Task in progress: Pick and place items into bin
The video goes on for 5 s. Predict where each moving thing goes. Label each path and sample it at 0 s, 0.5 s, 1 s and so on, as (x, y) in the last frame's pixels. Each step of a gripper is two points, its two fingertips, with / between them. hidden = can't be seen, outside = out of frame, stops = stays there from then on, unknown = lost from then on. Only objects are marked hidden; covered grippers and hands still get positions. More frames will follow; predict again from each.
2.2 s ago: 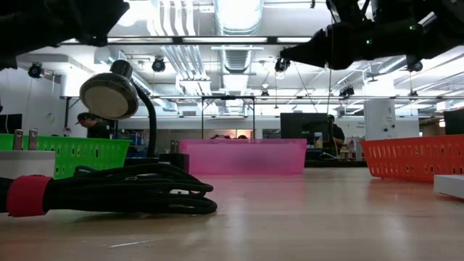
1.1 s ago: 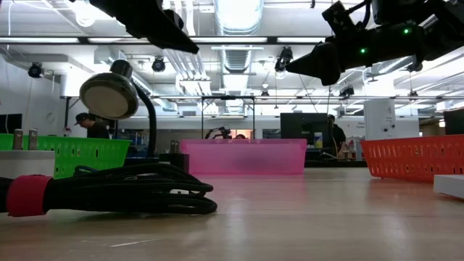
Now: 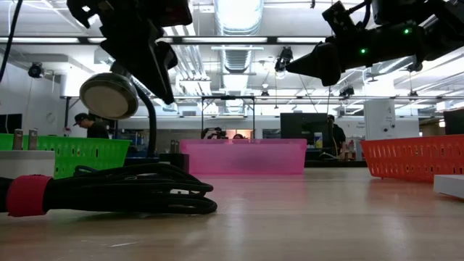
thin black cable bundle: (130, 181) (130, 181) (130, 181) (130, 181) (130, 181) (130, 181) (130, 181) (135, 180) (136, 178) (163, 158) (197, 134)
robot's left gripper: (170, 96)/(163, 91) (145, 139)/(134, 139) (133, 156)/(120, 157) (130, 156)/(116, 156) (131, 166)/(116, 166) (126, 183)/(111, 186) (127, 187)/(111, 191) (123, 189)/(118, 190) (119, 186)/(119, 186) (143, 136)/(142, 136) (195, 108)/(194, 108)

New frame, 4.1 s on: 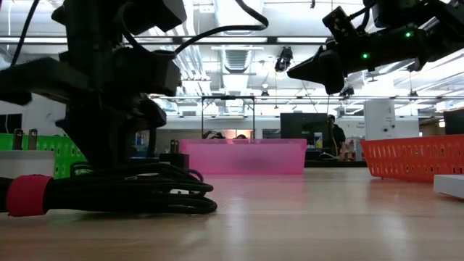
thin black cable bundle: (136, 178) (170, 153) (204, 129) (238, 104) (240, 107) (235, 117) (226, 128) (221, 134) (221, 134) hidden hidden
robot's left gripper: (118, 180)/(117, 180) (155, 129)/(155, 129) (205, 105)/(204, 105) (230, 105)/(230, 105) (237, 106)/(237, 106) (232, 120)/(232, 120) (223, 127)/(223, 127) (217, 134)/(217, 134) (217, 134)/(218, 133) (216, 134)/(219, 133) (223, 131)/(226, 130)

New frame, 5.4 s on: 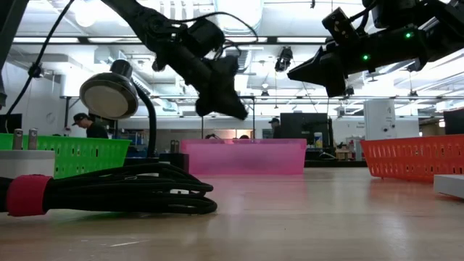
robot's left gripper: (244, 112)/(246, 109) (263, 90)/(262, 87) (254, 82)/(251, 76) (225, 89)/(222, 80) (190, 112)/(191, 103) (180, 89)/(182, 79) (100, 121)/(103, 114) (134, 118)/(138, 112) (141, 120)/(145, 114) (71, 142)/(72, 135) (65, 157)/(65, 141)

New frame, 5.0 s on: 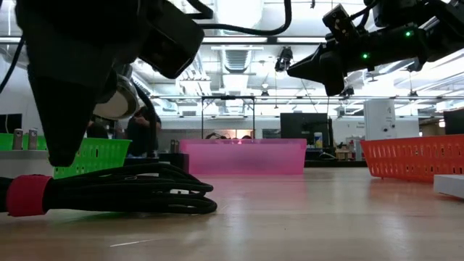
black cable bundle with red strap: (54, 193) (54, 193) (54, 193) (54, 191) (47, 193) (51, 160) (117, 125) (167, 97) (208, 57) (224, 55) (230, 79)
robot's left gripper: (65, 157)/(65, 141) (59, 194)/(46, 192) (47, 213)/(30, 218) (49, 215)/(41, 219) (31, 216)/(25, 217) (48, 175)/(39, 172) (132, 131)/(128, 125) (197, 102)/(194, 98) (218, 53)/(217, 53) (225, 58)/(225, 59) (231, 76)/(231, 76)

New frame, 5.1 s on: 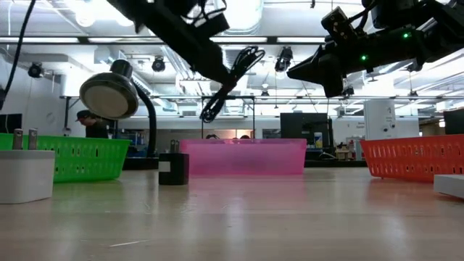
black cable bundle with red strap: (231, 84) (237, 116) (240, 126) (239, 148) (238, 162) stops
robot's left gripper: (232, 81)/(233, 82) (238, 114)/(239, 115) (242, 125)/(243, 126) (241, 125)/(243, 126) (231, 101)/(233, 101) (207, 59)/(206, 51) (195, 81)/(195, 68) (160, 88)/(151, 62) (95, 81)/(85, 49) (54, 111)/(26, 105) (52, 120)/(11, 119)

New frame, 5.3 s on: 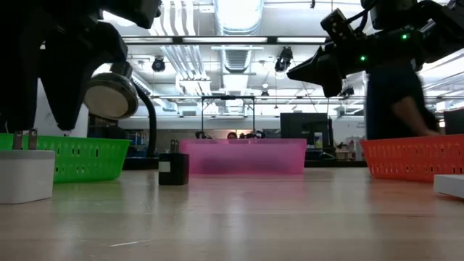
white wall charger: (24, 175) (24, 175) (24, 175) (25, 174) (26, 174) (31, 160) (64, 113) (67, 99) hidden hidden hidden
robot's left gripper: (69, 125)/(30, 124) (62, 141)/(19, 146) (60, 168)/(16, 179) (51, 176)/(5, 190) (48, 186)/(6, 199) (42, 181)/(11, 189) (86, 118)/(77, 118) (81, 106)/(83, 107) (45, 122)/(50, 123) (36, 133)/(40, 135) (31, 136)/(34, 139)

